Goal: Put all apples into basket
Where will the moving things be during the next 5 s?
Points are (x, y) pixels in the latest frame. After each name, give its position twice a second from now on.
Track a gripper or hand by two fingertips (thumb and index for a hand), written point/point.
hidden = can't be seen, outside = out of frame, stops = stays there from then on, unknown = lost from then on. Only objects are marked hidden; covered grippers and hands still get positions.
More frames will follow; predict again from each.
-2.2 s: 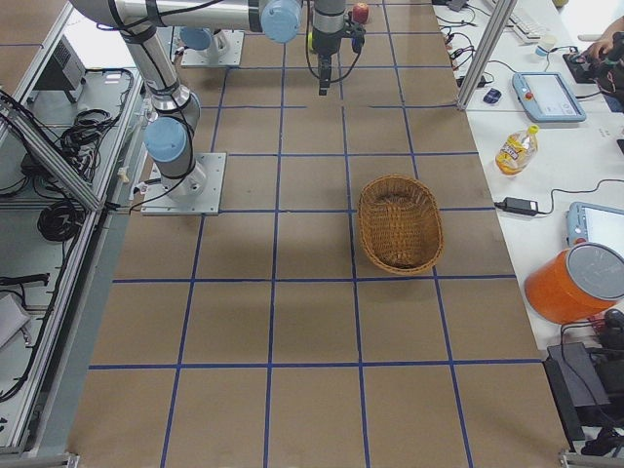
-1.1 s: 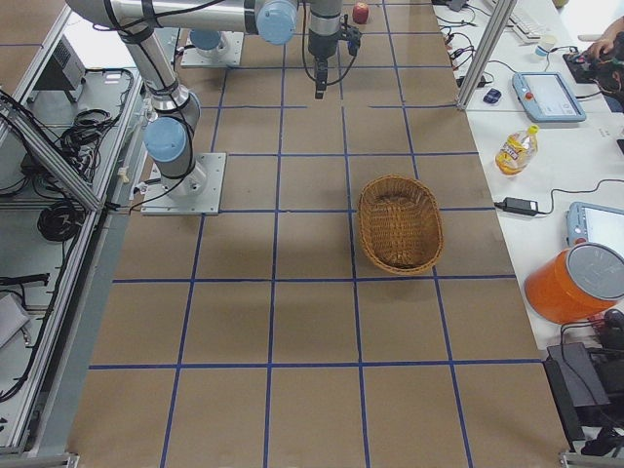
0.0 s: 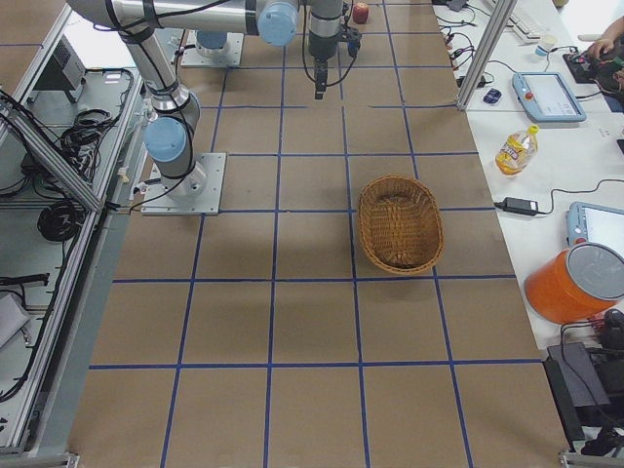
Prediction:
green apple: hidden hidden (337, 58) (338, 66) (339, 83) (339, 99) stops
robot's left gripper: (319, 31)/(314, 40) (321, 36)/(319, 43) (333, 48)/(336, 56) (338, 81)/(343, 89) (337, 87)/(343, 97) (346, 58)/(353, 68) (345, 17)/(347, 28) outside/(332, 7) outside/(321, 3) (321, 4)/(316, 15) (319, 10)/(315, 19)
robot's right gripper: (318, 79)/(319, 98) (318, 80)/(319, 100) (320, 83)/(320, 102) (323, 92)/(323, 111) (341, 102)/(342, 121) (349, 100)/(351, 120) (347, 82)/(350, 101) (345, 77)/(347, 94) (344, 82)/(345, 99) (342, 88)/(343, 104) (341, 90)/(342, 105)

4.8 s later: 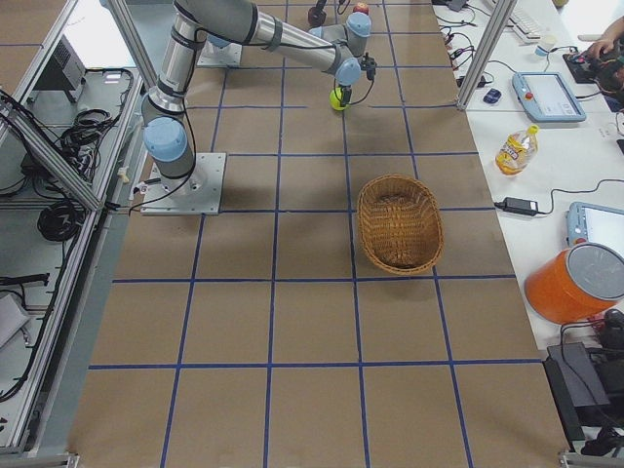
green apple: (339, 99) (349, 105) (358, 111) (370, 145) (382, 186) (394, 227) (402, 240) (409, 253) stops
dark red apple: (317, 16) (325, 19) (334, 22) (338, 44) (340, 72) (343, 98) stops
robot's left gripper: (319, 9)/(314, 19) (323, 7)/(319, 16) (333, 14)/(332, 24) (343, 41)/(347, 51) (341, 80)/(347, 91) (339, 84)/(345, 98) (347, 47)/(353, 60) (357, 5)/(358, 16) outside/(360, 1) (361, 0)/(358, 10) (361, 5)/(358, 14)
robot's right gripper: (341, 89)/(342, 105) (344, 89)/(346, 102) (360, 98)/(360, 112) (373, 138)/(373, 154) (387, 186)/(390, 204) (398, 220)/(402, 238) (410, 239)/(413, 257) (406, 235)/(408, 259) (396, 202)/(399, 227) (391, 134)/(390, 155) (373, 88)/(371, 107)

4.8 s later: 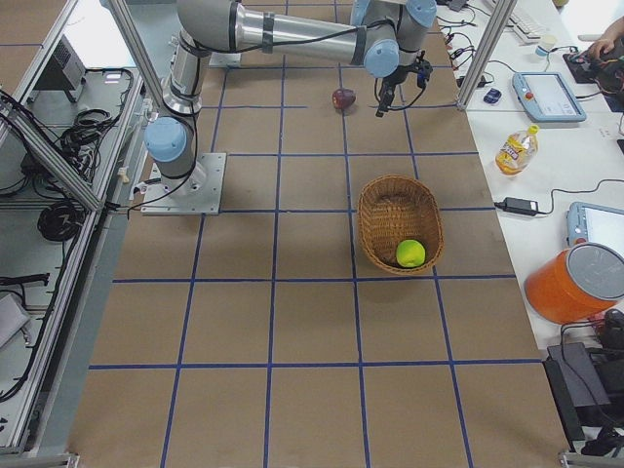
dark red apple: (343, 98) (343, 98) (343, 98) (343, 98) (345, 97) (347, 96) (360, 117) (372, 139) (383, 177) (394, 215) (395, 221)
red-yellow apple: hidden hidden hidden (357, 10) hidden hidden hidden hidden hidden (339, 101) hidden
robot's left gripper: (361, 4)/(358, 14) (361, 4)/(359, 12) outside/(356, 5) (356, 3)/(357, 11) (349, 15)/(353, 23) (348, 29)/(354, 37) (348, 60)/(356, 69) (337, 91)/(344, 102) (341, 78)/(348, 91) (336, 29)/(342, 41) outside/(321, 1)
robot's right gripper: (382, 99)/(380, 117) (361, 81)/(361, 99) (353, 74)/(354, 92) (342, 82)/(344, 100) (340, 87)/(341, 104) (345, 86)/(347, 101) (357, 96)/(357, 112) (373, 141)/(373, 160) (387, 185)/(388, 203) (393, 207)/(395, 225) (394, 212)/(396, 233)

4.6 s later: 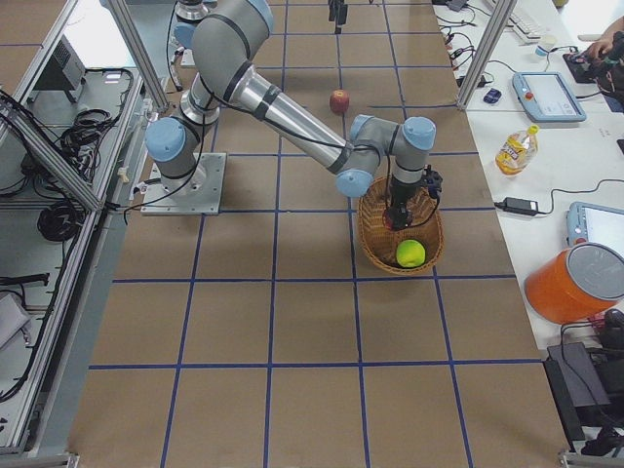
red-yellow apple: (339, 101) hidden hidden hidden (339, 101) (339, 101) (339, 101) (341, 101) (345, 99) (354, 115) (370, 152)
human hand: (597, 56)/(587, 54) (594, 53)/(584, 52) (590, 51)/(581, 50) (587, 48)/(578, 47) (584, 45)/(576, 44) (583, 42)/(575, 44) stops
robot's left gripper: (333, 23)/(339, 35) outside outside stops
robot's right gripper: (393, 209)/(395, 227) (395, 211)/(396, 233) (390, 169)/(394, 190) (374, 117)/(374, 135) (353, 89)/(350, 106) (343, 81)/(339, 97) (341, 86)/(337, 102) (339, 91)/(336, 105) (347, 89)/(344, 102) (369, 98)/(366, 111) (381, 144)/(379, 160)

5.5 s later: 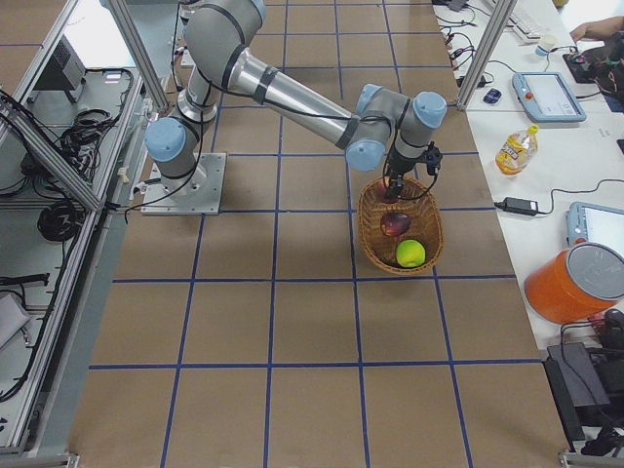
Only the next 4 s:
robot's right gripper: (387, 178)/(387, 196) (389, 187)/(388, 205) (388, 186)/(387, 207) (388, 167)/(387, 190) (371, 108)/(369, 129) (338, 80)/(336, 100) (325, 68)/(324, 87) (316, 67)/(314, 86) (312, 64)/(311, 84)

